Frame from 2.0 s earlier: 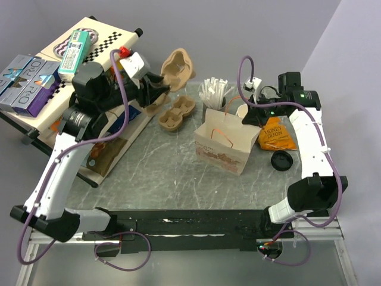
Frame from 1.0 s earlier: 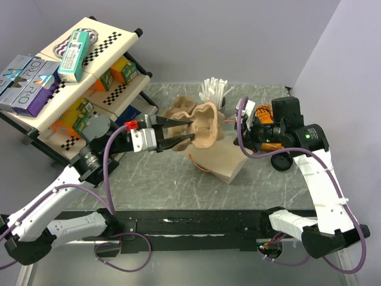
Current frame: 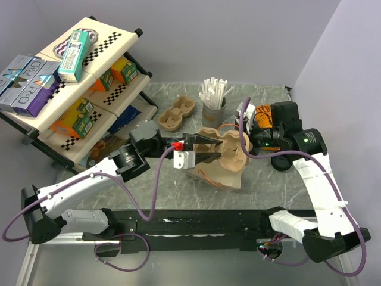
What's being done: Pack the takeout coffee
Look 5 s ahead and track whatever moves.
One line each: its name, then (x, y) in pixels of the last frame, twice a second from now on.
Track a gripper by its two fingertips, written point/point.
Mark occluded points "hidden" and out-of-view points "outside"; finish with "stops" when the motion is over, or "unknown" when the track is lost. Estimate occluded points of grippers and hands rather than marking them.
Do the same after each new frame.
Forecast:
brown pulp cup carrier: (221, 148) (220, 158) (219, 163) (219, 164) (220, 165) (219, 165) (215, 164) stops
robot's left gripper: (222, 144)/(221, 153) (222, 153)/(220, 162) (217, 160)/(215, 167) (218, 158)/(216, 166) (218, 161)/(215, 168) (216, 160)/(213, 167) (210, 161)/(207, 168) (212, 158)/(209, 165) (210, 158)/(208, 165) (210, 160)/(207, 167) (209, 156)/(207, 163)
robot's right gripper: (232, 147)/(232, 147) (232, 148)/(232, 148) (232, 149)/(232, 149) (232, 151)/(232, 151) (231, 151)/(231, 151) (228, 152)/(228, 152) (229, 153)/(229, 153) (229, 154)/(229, 154) (231, 165)/(234, 155) (235, 172)/(240, 157) (236, 176)/(240, 159)

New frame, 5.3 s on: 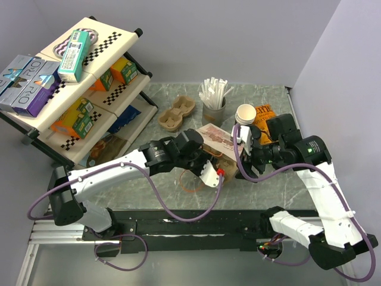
brown pulp cup carrier: (213, 162) (212, 161) (211, 159) (209, 158) (208, 158) (206, 157) (205, 156) (204, 155) (201, 154) (198, 154) (195, 154)
paper bag with orange handles: (214, 154) (213, 152) (212, 151) (211, 150) (210, 149) (208, 148) (206, 147) (205, 146) (204, 146) (204, 148) (206, 150)
robot's left gripper: (211, 157)/(208, 164) (211, 155)/(208, 161) (207, 152)/(205, 159) (205, 152)/(203, 159) (204, 153)/(202, 160) (203, 153)/(201, 160) (200, 152)/(198, 159) (199, 152)/(197, 158) (198, 150)/(197, 157) (197, 149)/(196, 156) (192, 148)/(191, 155)
robot's right gripper: (236, 176)/(239, 158) (233, 165)/(240, 148) (229, 157)/(236, 142) (230, 153)/(239, 140) (231, 153)/(239, 139) (229, 153)/(236, 139) (226, 149)/(232, 134) (225, 149)/(231, 134) (212, 153)/(217, 137) (205, 139)/(205, 139) (203, 143)/(203, 143)

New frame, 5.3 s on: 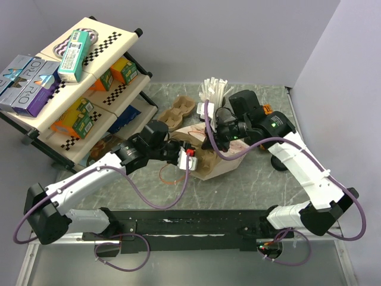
brown pulp cup carrier: (193, 154) (188, 166) (183, 176) (182, 177) (184, 173) (187, 169) (187, 168) (186, 168) (185, 170) (185, 169) (188, 167)
paper bag with orange handles: (207, 151) (194, 164) (184, 175) (183, 174) (183, 171) (186, 168) (186, 167) (185, 168) (183, 171) (183, 171) (186, 168)
robot's left gripper: (194, 149)/(193, 156) (188, 163)/(187, 171) (184, 171)/(183, 178) (183, 173)/(182, 181) (185, 166)/(185, 173) (187, 165)/(186, 171) (184, 166)/(183, 173) (183, 164)/(182, 171) (184, 168)/(183, 175) (190, 166)/(188, 172) (189, 166)/(188, 172)
robot's right gripper: (201, 147)/(201, 147) (189, 156)/(189, 156) (190, 163)/(190, 163) (193, 166)/(193, 166) (193, 164)/(193, 164) (191, 157)/(191, 157) (191, 157)/(191, 157) (190, 158)/(190, 158) (189, 161)/(189, 161) (190, 164)/(190, 164) (190, 162)/(190, 155)

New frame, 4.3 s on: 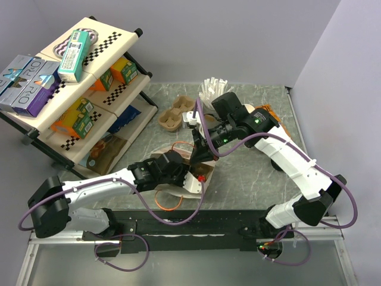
brown pulp cup carrier: (184, 170) (187, 168) (189, 166) (192, 164) hidden hidden hidden hidden hidden hidden hidden
paper bag with orange handles: (182, 172) (185, 169) (188, 166) (191, 162) (196, 154) (197, 150) (194, 153) (194, 154) (195, 153) (196, 153) (194, 145)
robot's left gripper: (187, 167)/(186, 173) (190, 166)/(189, 172) (189, 167)/(188, 173) (193, 161)/(193, 167) (196, 154)/(196, 160) (199, 147)/(198, 162) (199, 145)/(199, 166) (206, 129)/(207, 153) (184, 112)/(190, 142) (194, 138)/(195, 142) (194, 117)/(194, 117)
robot's right gripper: (189, 163)/(189, 163) (190, 164)/(190, 164) (192, 158)/(192, 150) (196, 139)/(198, 127) (198, 130)/(200, 122) (200, 127)/(201, 119) (204, 124)/(206, 115) (210, 120)/(214, 111) (209, 119)/(213, 107) (205, 114)/(206, 112) (202, 86)/(202, 86)

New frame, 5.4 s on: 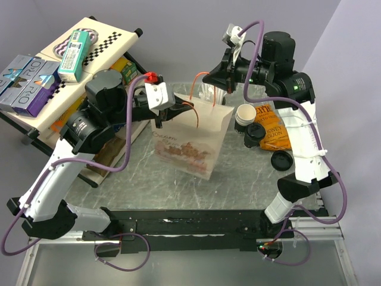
paper bag with orange handles: (191, 136) (192, 145) (187, 147) (186, 147) (185, 147) (183, 148) (182, 133) (183, 134) (181, 147) (179, 148) (178, 152)
robot's left gripper: (194, 106)/(194, 106) (192, 111)/(195, 129) (168, 92)/(184, 116) (157, 103)/(174, 115) (160, 113)/(171, 135) (185, 127)/(185, 127) (181, 105)/(181, 105) (181, 104)/(181, 104) (161, 122)/(171, 146) (160, 108)/(170, 136) (147, 111)/(160, 137)
robot's right gripper: (202, 79)/(202, 79) (195, 94)/(200, 84) (202, 102)/(215, 88) (206, 118)/(220, 106) (196, 114)/(204, 102) (192, 107)/(192, 107) (195, 76)/(195, 76) (194, 75)/(194, 75) (193, 113)/(203, 97) (191, 106)/(201, 87) (180, 102)/(181, 99)

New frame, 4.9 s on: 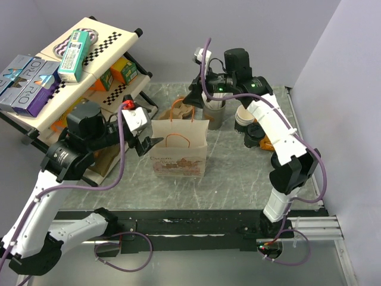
brown pulp cup carrier: hidden (179, 166) (182, 177) (184, 183) (186, 163) (184, 152) (186, 157) (186, 156) (186, 154) hidden hidden
paper bag with orange handles: (179, 148) (178, 160) (181, 176) (182, 175) (185, 153) (185, 148) (186, 154) (186, 155) (186, 148) (186, 141) (184, 133)
robot's left gripper: (151, 111)/(163, 137) (137, 110)/(154, 132) (128, 110)/(148, 131) (132, 116)/(151, 138) (127, 108)/(147, 130) (125, 109)/(146, 130) (133, 111)/(152, 133) (152, 125)/(164, 149) (160, 133)/(166, 158) (172, 137)/(176, 158) (183, 130)/(183, 130)
robot's right gripper: (182, 102)/(187, 89) (177, 134)/(177, 134) (182, 159)/(182, 159) (184, 151)/(184, 151) (179, 114)/(179, 114) (178, 134)/(178, 134) (195, 156)/(195, 156) (194, 165)/(194, 165) (190, 141)/(190, 141) (186, 129)/(186, 129) (186, 115)/(186, 115)

